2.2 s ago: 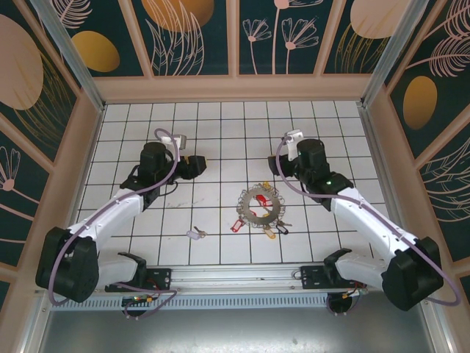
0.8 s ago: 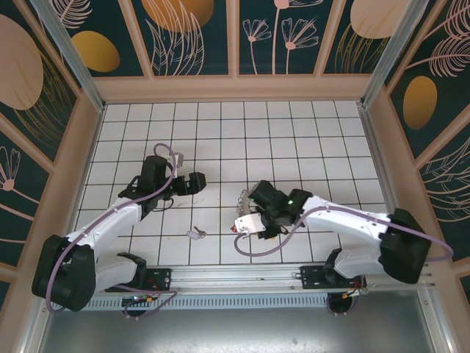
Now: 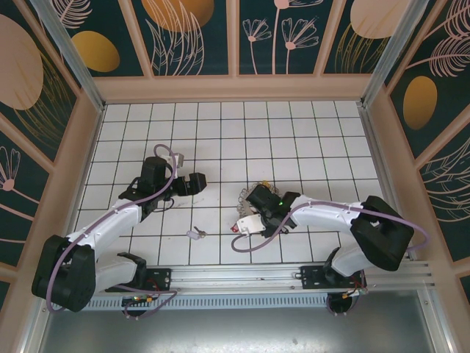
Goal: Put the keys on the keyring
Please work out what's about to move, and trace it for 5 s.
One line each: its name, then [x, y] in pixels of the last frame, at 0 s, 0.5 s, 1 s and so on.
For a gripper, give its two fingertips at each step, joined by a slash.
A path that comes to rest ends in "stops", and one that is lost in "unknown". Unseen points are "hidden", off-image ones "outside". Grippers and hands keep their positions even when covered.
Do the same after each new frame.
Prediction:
large metal keyring with tagged keys: [261, 205] [260, 204] [260, 202] [260, 201] [260, 201] [260, 201] [260, 201] [260, 201] [262, 198] [263, 194] [264, 191]
robot's left gripper: [186, 181]/[204, 179] [186, 181]/[204, 179] [202, 178]/[218, 183] [218, 175]/[231, 188] [216, 172]/[229, 185] [215, 170]/[229, 183] [214, 171]/[228, 183] [214, 170]/[228, 183] [228, 167]/[236, 184] [253, 172]/[259, 191] [256, 168]/[260, 182]
robot's right gripper: [263, 228]/[260, 220] [260, 203]/[260, 194] [289, 150]/[298, 150] [286, 200]/[293, 203] [283, 191]/[289, 194] [279, 186]/[284, 189] [279, 189]/[280, 189] [279, 187]/[280, 187] [273, 178]/[273, 178] [270, 176]/[270, 177] [267, 171]/[267, 171]

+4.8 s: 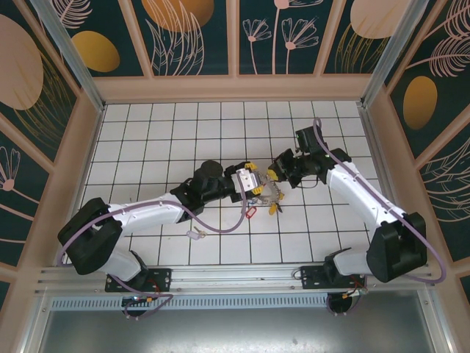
large metal keyring with tagged keys: [264, 192] [263, 190] [261, 188] [260, 187] [259, 186] [258, 189] [256, 194] [256, 194] [256, 195] [253, 196] [250, 193]
robot's left gripper: [257, 169]/[262, 185] [255, 168]/[259, 181] [255, 172]/[258, 180] [244, 172]/[248, 181] [212, 157]/[221, 164] [208, 166]/[218, 173] [213, 170]/[223, 176] [222, 173]/[235, 175] [238, 199]/[248, 196] [238, 186]/[249, 184] [236, 173]/[247, 173]
robot's right gripper: [269, 173]/[269, 173] [264, 174]/[264, 174] [260, 175]/[260, 175] [275, 171]/[275, 171] [277, 159]/[281, 161] [266, 156]/[272, 159] [267, 182]/[273, 185] [266, 174]/[280, 175] [265, 188]/[275, 189] [256, 206]/[266, 209] [272, 183]/[283, 187]

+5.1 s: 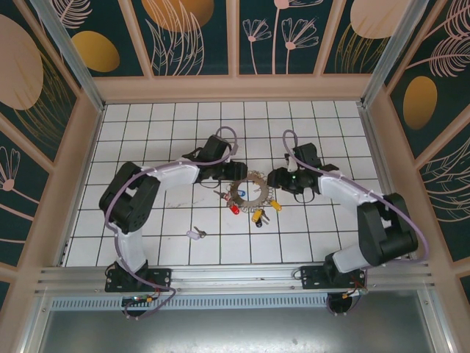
large metal keyring with tagged keys: [250, 192] [250, 192] [244, 201] [244, 201] [245, 200] [247, 200] stops
robot's left gripper: [233, 172]/[245, 172] [225, 181]/[236, 179] [231, 173]/[242, 173] [220, 181]/[232, 181] [217, 193]/[228, 191] [231, 183]/[241, 181] [247, 170]/[256, 169] [232, 176]/[241, 182] [230, 183]/[235, 195] stops
robot's right gripper: [269, 182]/[280, 185] [259, 192]/[269, 194] [246, 194]/[256, 196] [263, 200]/[273, 203] [251, 211]/[261, 214] [237, 209]/[246, 212] [271, 198]/[279, 200] [275, 214]/[278, 214] [268, 212]/[271, 212] [269, 207]/[273, 208] [265, 211]/[268, 212]

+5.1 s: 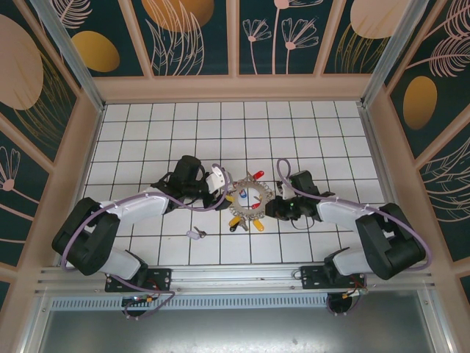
robot's left gripper: [230, 186]/[234, 199] [230, 186]/[234, 200] [230, 186]/[234, 199] [229, 185]/[234, 198] [233, 181]/[237, 195] [242, 185]/[245, 199] [246, 183]/[248, 196] [246, 187]/[246, 194] stops
robot's right gripper: [265, 212]/[267, 213] [264, 211]/[266, 212] [259, 213]/[262, 214] [258, 211]/[258, 212] [259, 201]/[259, 201] [256, 194]/[256, 194] [251, 191]/[251, 191] stops

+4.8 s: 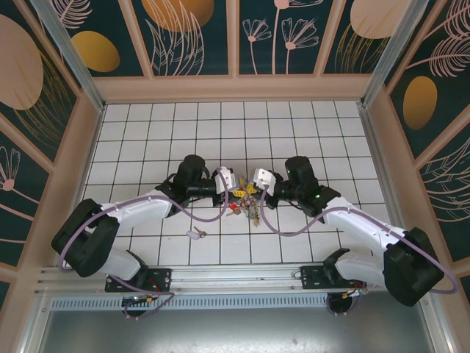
robot's left gripper: [244, 184]/[245, 193] [245, 183]/[246, 190] [246, 185]/[246, 185] [247, 187]/[247, 188] [247, 188]/[247, 188] [247, 187]/[247, 188] [241, 178]/[244, 187] [221, 178]/[228, 188] [218, 179]/[225, 189] stops
robot's right gripper: [248, 189]/[248, 189] [247, 188]/[247, 188] [249, 185]/[249, 185] [255, 189]/[256, 182] [252, 193]/[253, 186] [261, 184]/[265, 175] [284, 177]/[290, 172] [283, 203]/[284, 196] [277, 199]/[278, 192] [274, 198]/[274, 192] [273, 196]/[273, 192]

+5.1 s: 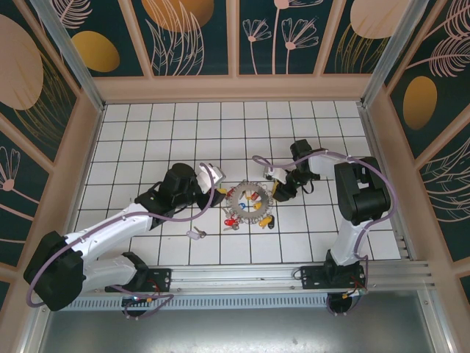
robot's left gripper: [218, 181]/[225, 191] [217, 183]/[224, 192] [224, 189]/[230, 197] [230, 188]/[235, 196] [231, 189]/[235, 196] [232, 189]/[236, 198] [237, 179]/[242, 192] [242, 178]/[245, 191] [247, 185]/[248, 188] [248, 187]/[248, 188] [251, 190]/[251, 190]
robot's right gripper: [272, 197]/[273, 193] [270, 196]/[270, 196] [269, 196]/[269, 195] [265, 199]/[265, 197] [260, 204]/[260, 201] [261, 201]/[261, 201] [253, 187]/[253, 187] [249, 186]/[249, 186] [248, 186]/[248, 186] [250, 188]/[250, 185] [262, 188]/[263, 181]

